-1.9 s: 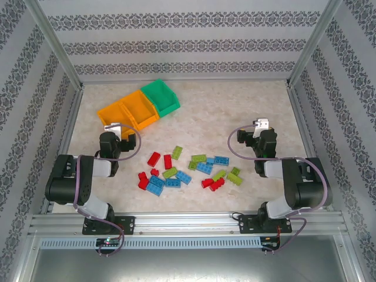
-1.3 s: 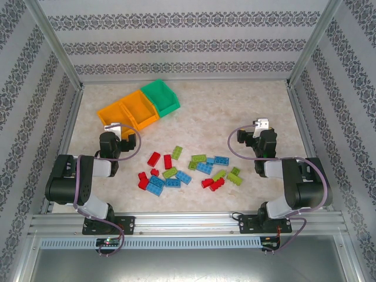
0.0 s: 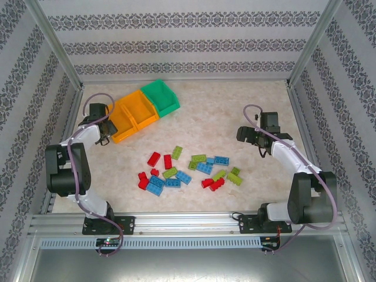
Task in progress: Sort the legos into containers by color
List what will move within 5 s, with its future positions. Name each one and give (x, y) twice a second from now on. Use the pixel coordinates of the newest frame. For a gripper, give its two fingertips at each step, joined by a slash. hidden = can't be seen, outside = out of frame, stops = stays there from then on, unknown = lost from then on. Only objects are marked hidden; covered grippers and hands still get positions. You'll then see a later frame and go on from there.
orange bin: (119, 122) (135, 120) (145, 120) (151, 121) (157, 121) stops
orange bin: (139, 110) (159, 113) (170, 116) (176, 117) (183, 119) stops
green bin: (161, 98) (183, 106) (195, 111) (202, 114) (209, 117) stops
robot's left gripper: (99, 137)/(110, 130) (115, 128)/(117, 128) (142, 125)/(144, 124) (146, 131)/(153, 130) (145, 127)/(155, 127) (144, 130)/(154, 129) (143, 133)/(153, 132) (143, 133)/(153, 132) (142, 134)/(153, 133) stops
robot's right gripper: (241, 134)/(259, 138) (233, 146)/(250, 150) (224, 155)/(238, 158) (225, 165)/(240, 167) (224, 177)/(240, 178) (223, 178)/(238, 178) (216, 182)/(232, 181) (208, 185)/(224, 181) stops

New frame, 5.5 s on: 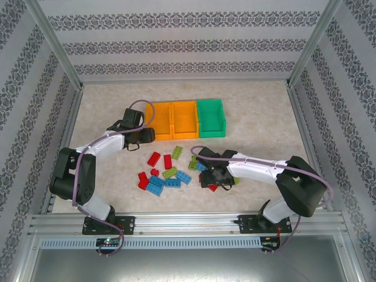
long red brick: (216, 185) (214, 185) (214, 186) (217, 181) (209, 150) (187, 119) (181, 119) stops
robot's left gripper: (141, 136)/(152, 136) (141, 136)/(152, 136) (140, 138)/(151, 137) (140, 137)/(150, 137) (142, 138)/(154, 139) (151, 142)/(164, 145) (150, 148)/(163, 150) (148, 155)/(160, 156) (152, 155)/(158, 156) (168, 114)/(174, 115) (179, 114)/(185, 115)
robot's right gripper: (207, 183)/(224, 182) (207, 184)/(221, 183) (210, 183)/(218, 183) (214, 182)/(221, 181) (205, 139)/(211, 140) (186, 114)/(191, 114) (184, 113)/(194, 113) (189, 113)/(203, 113) (206, 124)/(221, 125) (207, 147)/(224, 146) (219, 156)/(238, 158)

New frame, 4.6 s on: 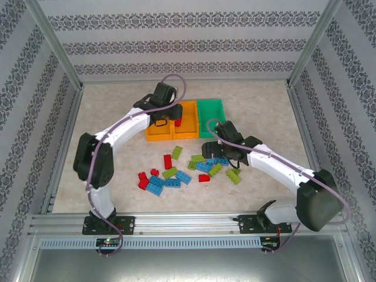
long red brick: (167, 162) (167, 162) (167, 162) (167, 162) (167, 162) (167, 162) (167, 162) (167, 162) (168, 161) (169, 160) (169, 153)
long blue brick: (222, 160) (222, 161) (223, 160) (228, 158) (231, 156) (230, 155) hidden hidden (214, 119) stops
robot's left gripper: (173, 111)/(179, 112) (179, 114)/(186, 115) (175, 115)/(186, 116) (171, 119)/(183, 120) (169, 119)/(180, 120) (160, 123)/(173, 124) (147, 134)/(161, 135) (157, 151)/(170, 151) (164, 160)/(176, 160) (167, 160)/(173, 159) (167, 148)/(173, 149)
robot's right gripper: (207, 150)/(225, 149) (218, 157)/(238, 159) (219, 158)/(233, 161) (229, 155)/(241, 158) (222, 155)/(240, 158) (223, 152)/(236, 153) (210, 113)/(222, 115) (207, 113)/(221, 115) (207, 113)/(222, 115) (214, 112)/(230, 115) (219, 125)/(235, 127)

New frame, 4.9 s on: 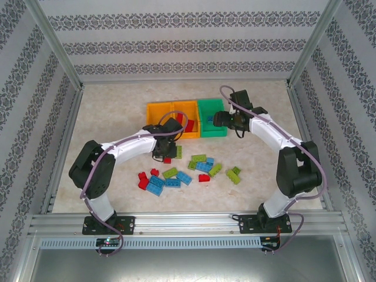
long red brick: (167, 156) (174, 142) (180, 127) (185, 116) stops
sloped red brick: (204, 178) (204, 178) (204, 178) (204, 178) (202, 178) hidden hidden hidden hidden (186, 118) (186, 118)
robot's left gripper: (165, 154)/(170, 155) (179, 119)/(184, 119) (181, 113)/(187, 113) (179, 115)/(190, 116) (173, 116)/(185, 117) (170, 117)/(182, 118) (156, 118)/(169, 118) (141, 146)/(157, 145) (148, 161)/(163, 163) (152, 165)/(164, 168) (151, 168)/(163, 171)
robot's right gripper: (218, 121)/(234, 124) (217, 137)/(233, 139) (202, 167)/(218, 166) (198, 180)/(214, 180) (195, 180)/(210, 178) (199, 180)/(210, 178) (195, 163)/(206, 162) (188, 118)/(198, 118) (185, 114)/(196, 114) (183, 114)/(197, 114) (190, 114)/(204, 114)

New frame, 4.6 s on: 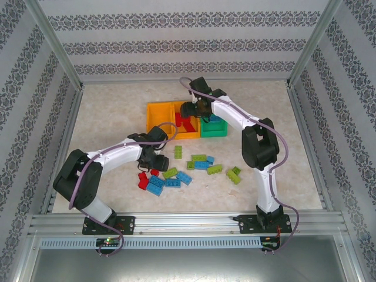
small red brick: (154, 172) hidden hidden (154, 170) (165, 157) hidden (183, 118) hidden hidden hidden (182, 117)
long blue brick: (201, 166) (201, 166) (201, 166) (201, 166) (201, 166) (201, 166) (201, 166) (201, 166) (202, 166) (207, 161) (210, 160)
robot's left gripper: (152, 166)/(164, 168) (151, 169)/(163, 172) (151, 170)/(160, 172) (152, 169)/(158, 170) (162, 155)/(167, 156) (184, 119)/(190, 120) (181, 114)/(188, 115) (176, 118)/(190, 119) (171, 121)/(186, 123) (171, 124)/(185, 125) (170, 127)/(184, 128)
robot's right gripper: (185, 114)/(199, 114) (191, 115)/(205, 115) (196, 117)/(211, 117) (202, 124)/(216, 124) (207, 131)/(222, 131) (209, 140)/(224, 140) (204, 155)/(217, 153) (204, 160)/(215, 157) (207, 164)/(216, 161) (212, 158)/(221, 156) (207, 154)/(221, 152)

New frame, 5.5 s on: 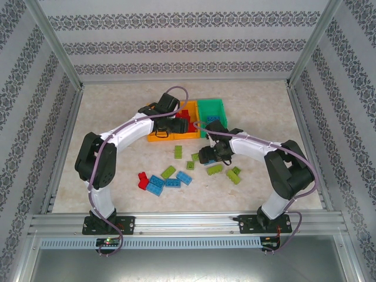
long blue brick: (210, 160) hidden hidden hidden (212, 125) stops
long green brick: (178, 152) (178, 152) (178, 152) (178, 152) (178, 152) (177, 152) (176, 152) (173, 146) (167, 137) (161, 127) (160, 128)
robot's left gripper: (170, 127)/(184, 128) (169, 128)/(183, 129) (168, 129)/(182, 130) (161, 135)/(176, 136) (160, 149)/(175, 150) (171, 150)/(184, 150) (173, 151)/(181, 152) (172, 148)/(178, 149) (162, 132)/(168, 132) (156, 125)/(162, 125) (152, 127)/(162, 127)
robot's right gripper: (204, 160)/(219, 158) (205, 161)/(218, 159) (210, 138)/(222, 139) (208, 117)/(219, 119) (206, 113)/(220, 117) (209, 115)/(224, 119) (223, 130)/(239, 135) (211, 144)/(227, 145) (204, 155)/(220, 154) (206, 154)/(219, 153) (209, 151)/(216, 150)

